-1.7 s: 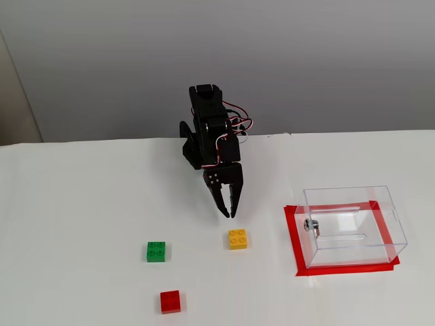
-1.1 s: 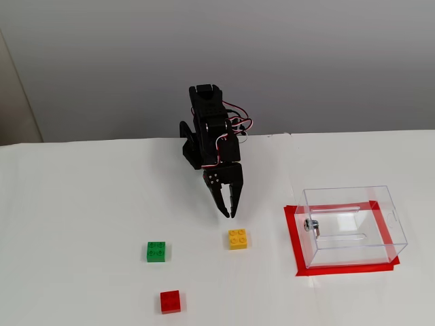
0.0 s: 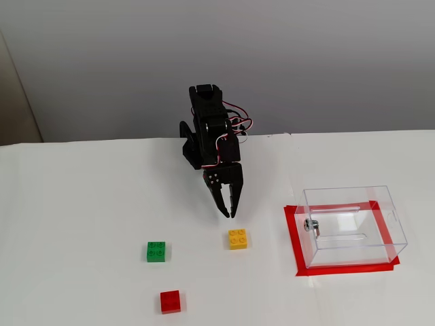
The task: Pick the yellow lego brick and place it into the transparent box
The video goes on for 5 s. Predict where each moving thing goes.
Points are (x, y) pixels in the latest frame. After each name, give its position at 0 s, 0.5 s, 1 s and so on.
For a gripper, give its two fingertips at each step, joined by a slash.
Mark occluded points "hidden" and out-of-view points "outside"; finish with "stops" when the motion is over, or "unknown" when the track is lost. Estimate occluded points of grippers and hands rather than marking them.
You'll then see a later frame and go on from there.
black robot gripper: (228, 217)/(232, 217) (228, 217)/(232, 217) (228, 217)/(232, 217) (228, 217)/(232, 217) (216, 218)/(233, 217) (204, 219)/(234, 216) (197, 220)/(235, 217) (198, 223)/(236, 219) (204, 231)/(241, 225) (207, 233)/(245, 226) (207, 233)/(244, 227)

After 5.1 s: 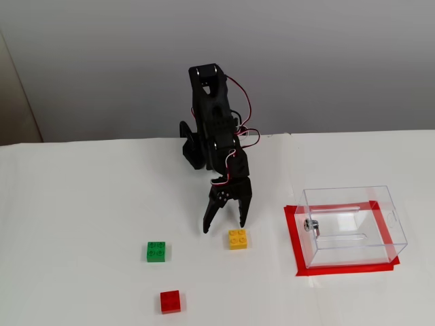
yellow lego brick: (238, 239) (238, 242) (238, 243) (238, 244) (236, 244) (235, 246) (235, 246) (236, 246) (240, 245) (266, 228) (309, 210)
black robot gripper: (205, 233)/(242, 228) (206, 237)/(244, 231) (210, 241)/(248, 235) (212, 243)/(250, 237) (208, 245)/(246, 240) (207, 246)/(245, 240) (213, 247)/(245, 240) (221, 247)/(245, 241) (229, 248)/(248, 241) (254, 232)/(274, 222) (299, 216)/(315, 202)

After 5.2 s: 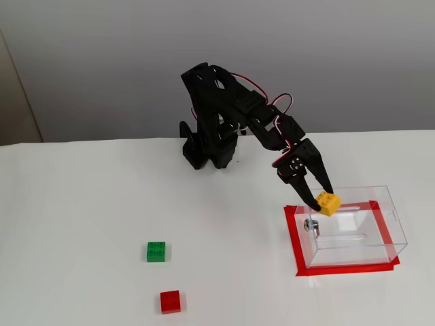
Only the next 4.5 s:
yellow lego brick: (328, 203) (345, 205) (344, 206) (341, 236) (341, 242) stops
black robot gripper: (318, 210)/(332, 194) (338, 213)/(348, 196) (337, 215)/(347, 198) (326, 223)/(347, 199) (331, 203)/(337, 197) (276, 203)/(281, 203) (226, 213)/(231, 213) (224, 221)/(228, 221) stops

